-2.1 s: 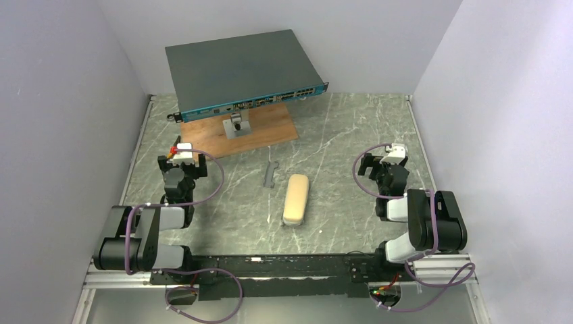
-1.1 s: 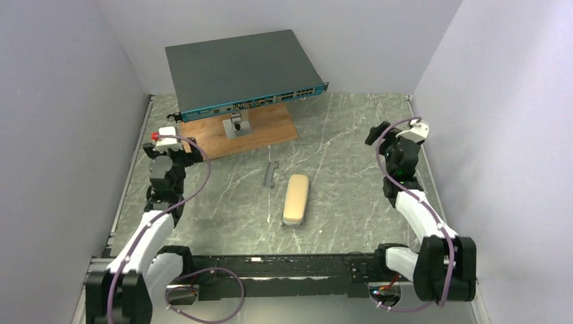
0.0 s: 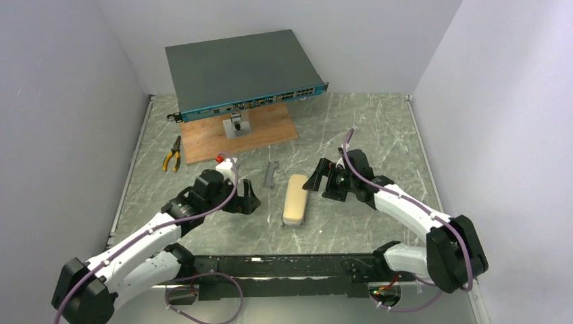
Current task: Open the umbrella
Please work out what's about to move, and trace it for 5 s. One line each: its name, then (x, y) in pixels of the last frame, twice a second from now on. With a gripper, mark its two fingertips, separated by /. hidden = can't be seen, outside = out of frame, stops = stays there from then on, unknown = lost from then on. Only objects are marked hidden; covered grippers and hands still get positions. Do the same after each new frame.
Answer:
beige zippered umbrella case: (295, 200) (295, 198) (295, 195) (295, 192) (296, 180) (294, 169) stops
robot's left gripper: (239, 199)/(260, 203) (257, 196)/(275, 203) (259, 197)/(277, 203) (257, 192)/(276, 196) (270, 187)/(286, 195) (284, 186)/(294, 196) (293, 190)/(298, 195) (291, 188)/(294, 189) (287, 189)/(291, 190) (289, 191)/(293, 193) (286, 177)/(298, 184)
robot's right gripper: (304, 186)/(322, 194) (297, 194)/(311, 200) (293, 196)/(301, 201) (296, 193)/(305, 196) (298, 177)/(306, 179) (297, 169)/(302, 170) (297, 169)/(301, 168) (299, 173)/(309, 168) (295, 175)/(305, 172) (297, 169)/(299, 168) (298, 171)/(300, 170)

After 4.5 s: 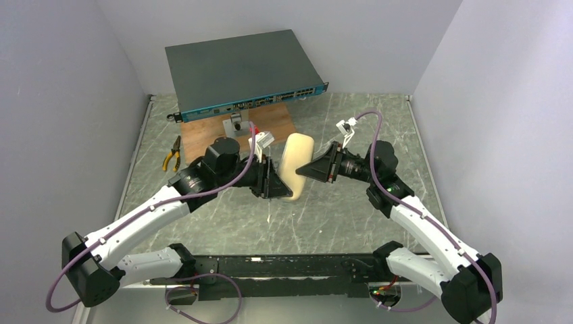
beige zippered umbrella case: (295, 166) (292, 166) (289, 166) (283, 164) (272, 164) (263, 164) (264, 168) (265, 172) stops
robot's left gripper: (289, 191)/(293, 193) (286, 176)/(298, 183) (294, 175)/(294, 175) (279, 168)/(284, 169) (261, 168)/(267, 168) (258, 171)/(265, 171) (260, 178)/(266, 178) stops
robot's right gripper: (298, 169)/(299, 168) (298, 171)/(300, 170) (300, 170)/(302, 168) (302, 189)/(311, 181) (284, 213)/(297, 195) (272, 219)/(286, 196) (265, 212)/(278, 191) (262, 208)/(270, 195) (262, 207)/(270, 196) (264, 203)/(268, 197) (264, 202)/(265, 201)

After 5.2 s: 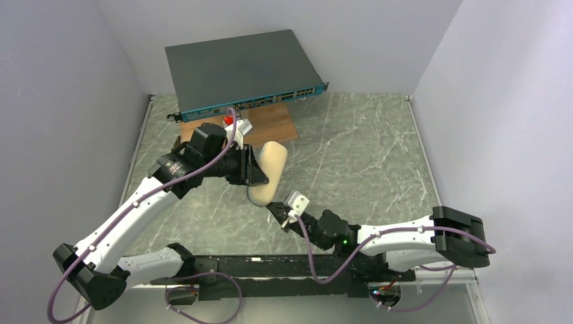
beige zippered umbrella case: (267, 174) (267, 178) (268, 182) (271, 187) (277, 190) (286, 190) (286, 193) (281, 198) (275, 204) (264, 215) (257, 224)
robot's left gripper: (262, 179)/(268, 180) (261, 183)/(267, 183) (262, 187)/(268, 188) (265, 191)/(270, 193) (270, 195)/(275, 197) (279, 194)/(284, 196) (282, 195)/(288, 197) (279, 198)/(285, 201) (268, 208)/(273, 211) (256, 217)/(260, 222) (250, 226)/(254, 231)
robot's right gripper: (264, 202)/(264, 202) (265, 202)/(265, 202) (268, 201)/(268, 201) (275, 202)/(275, 202) (281, 204)/(281, 204) (292, 199)/(292, 199) (297, 197)/(297, 197) (299, 193)/(299, 193) (296, 194)/(296, 194) (287, 199)/(287, 199) (284, 203)/(284, 203)

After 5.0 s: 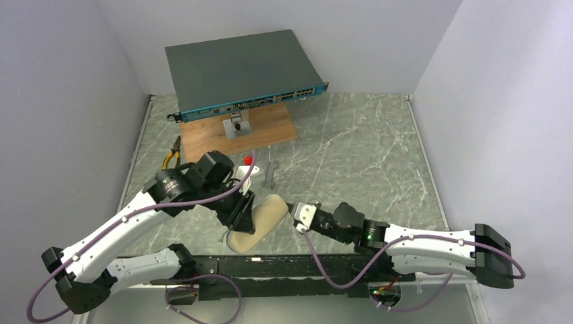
beige zippered umbrella case: (257, 224) (259, 226) (264, 232) (270, 234) (270, 217) (268, 204) (273, 205) (276, 202) (284, 200) (288, 209) (287, 213)
robot's left gripper: (250, 227)/(254, 231) (250, 229)/(254, 233) (256, 237)/(260, 242) (262, 238)/(266, 243) (262, 222)/(267, 226) (260, 209)/(265, 213) (267, 208)/(271, 213) (270, 205)/(275, 209) (275, 200)/(280, 205) (282, 208)/(284, 213) (280, 212)/(281, 218)
robot's right gripper: (284, 203)/(284, 203) (286, 200)/(286, 200) (286, 199)/(286, 199) (290, 200)/(290, 200) (297, 186)/(321, 169) (305, 172)/(325, 161) (281, 175)/(294, 164) (287, 179)/(299, 171) (300, 197)/(310, 190) (300, 209)/(312, 196) (296, 215)/(297, 204)

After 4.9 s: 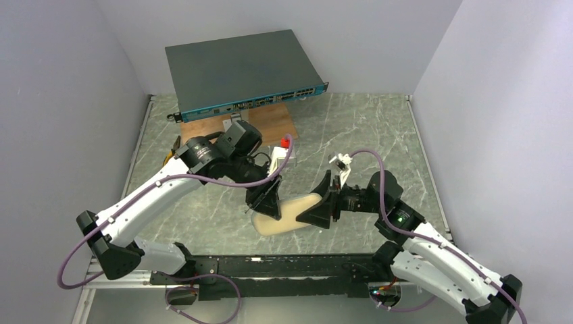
beige zippered umbrella case: (286, 214) (288, 209) (296, 169) (289, 142) (282, 134) (279, 136) (272, 141) (260, 148) (261, 168) (262, 179) (261, 178)
robot's left gripper: (280, 212)/(281, 218) (279, 200)/(283, 218) (256, 162)/(272, 175) (261, 145)/(268, 155) (273, 131)/(276, 141) (276, 124)/(277, 128) (268, 131)/(272, 134) (256, 138)/(263, 140) (259, 161)/(266, 166) (262, 166)/(268, 173) (261, 165)/(266, 172)
robot's right gripper: (296, 215)/(298, 202) (296, 209)/(297, 203) (304, 173)/(309, 170) (300, 140)/(302, 138) (291, 138)/(292, 136) (289, 140)/(288, 138) (295, 156)/(303, 146) (297, 195)/(309, 176) (278, 218)/(291, 191) (274, 209)/(288, 187) (279, 201)/(285, 193)

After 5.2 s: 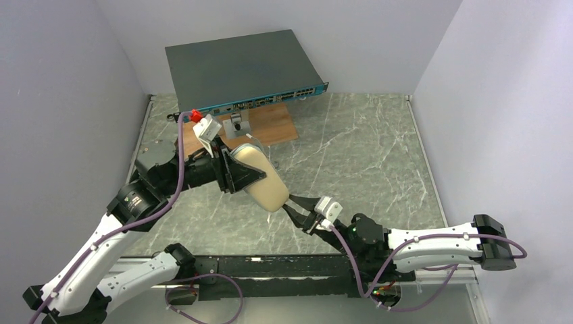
beige zippered umbrella case: (261, 177) (260, 176) (261, 176) (259, 176) (259, 184) (259, 189) (262, 196) (264, 205) (267, 208) (274, 204) (286, 197)
robot's left gripper: (260, 165)/(266, 172) (259, 163)/(265, 170) (260, 164)/(265, 170) (258, 164)/(264, 171) (258, 171)/(264, 179) (260, 178)/(265, 186) (263, 185)/(268, 193) (267, 196)/(272, 204) (270, 198)/(274, 206) (271, 196)/(277, 202) (283, 191)/(291, 192)
robot's right gripper: (280, 200)/(284, 194) (280, 200)/(283, 196) (278, 199)/(279, 197) (281, 197)/(281, 197) (286, 198)/(286, 198) (283, 200)/(283, 200) (282, 200)/(282, 200) (281, 197)/(281, 197) (283, 193)/(283, 193) (296, 189)/(318, 175) (317, 173)/(346, 168)

